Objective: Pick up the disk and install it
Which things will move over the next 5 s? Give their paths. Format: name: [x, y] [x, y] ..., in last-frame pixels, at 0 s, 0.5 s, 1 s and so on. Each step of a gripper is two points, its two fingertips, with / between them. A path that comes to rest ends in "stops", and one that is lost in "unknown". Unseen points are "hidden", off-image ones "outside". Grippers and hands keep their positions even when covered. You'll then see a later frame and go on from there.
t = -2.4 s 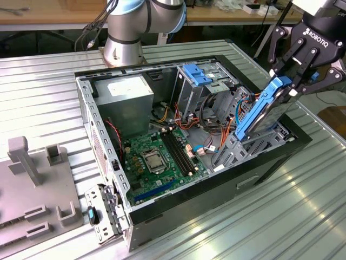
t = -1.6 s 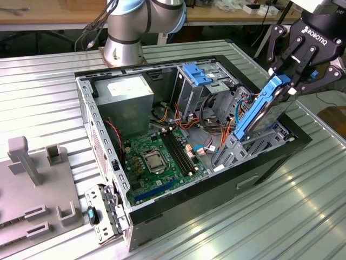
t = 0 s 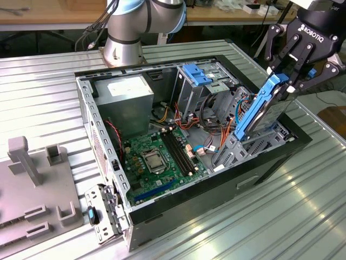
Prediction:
hard disk in blue caddy: [272, 106] [272, 107] [271, 107] [271, 108] [270, 109] [269, 110] [268, 111] [267, 112] [267, 113] stops
gripper: [269, 88]/[280, 98] [269, 89]/[279, 99] [268, 90]/[279, 99] [268, 90]/[278, 100] [267, 92]/[277, 102] [266, 93]/[276, 103] [265, 94]/[275, 104] [264, 94]/[274, 104] [263, 96]/[273, 105] [262, 97]/[272, 107] [261, 98]/[271, 108]

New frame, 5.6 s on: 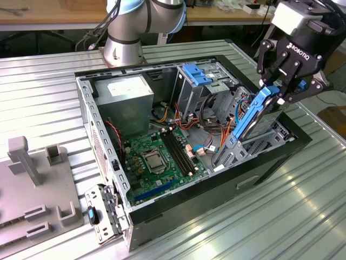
gripper: [261, 98]/[270, 108] [262, 98]/[271, 108] [262, 98]/[271, 108] [262, 98]/[271, 108] [263, 95]/[272, 105] [264, 94]/[274, 104] [265, 92]/[275, 102] stops

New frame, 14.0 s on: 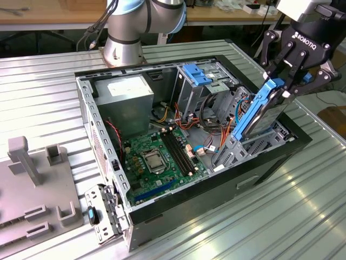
hard disk in blue caddy: [269, 110] [268, 111] [267, 112] [267, 113] [266, 114] [265, 114] [264, 116] [263, 117] [262, 118] [261, 119] [260, 121]
gripper: [263, 92]/[272, 102] [262, 93]/[272, 103] [261, 94]/[271, 104] [261, 95]/[270, 105] [260, 96]/[269, 106] [259, 97]/[269, 107] [258, 98]/[268, 108] [257, 99]/[267, 109] [257, 100]/[266, 110] [256, 102]/[265, 112] [255, 103]/[264, 113]

